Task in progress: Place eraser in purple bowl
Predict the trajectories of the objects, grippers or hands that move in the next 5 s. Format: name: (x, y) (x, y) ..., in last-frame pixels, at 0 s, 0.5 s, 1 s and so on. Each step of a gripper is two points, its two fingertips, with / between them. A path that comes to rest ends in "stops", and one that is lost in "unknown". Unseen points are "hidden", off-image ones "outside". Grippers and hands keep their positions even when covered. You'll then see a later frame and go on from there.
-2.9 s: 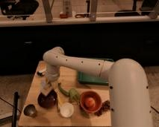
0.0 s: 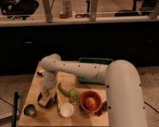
wooden block eraser: (45, 100) (45, 101) (44, 100) (44, 99) (45, 98) (45, 98) (48, 98) stops
robot's right gripper: (48, 99)/(47, 98) (48, 100)/(46, 100) (47, 99)/(45, 99) (47, 99)/(46, 98) (50, 99)/(44, 97) (55, 100)/(39, 95) (56, 99)/(39, 94) (56, 99)/(39, 95) (56, 99)/(38, 95) (56, 99)/(38, 95) (56, 98)/(38, 94)

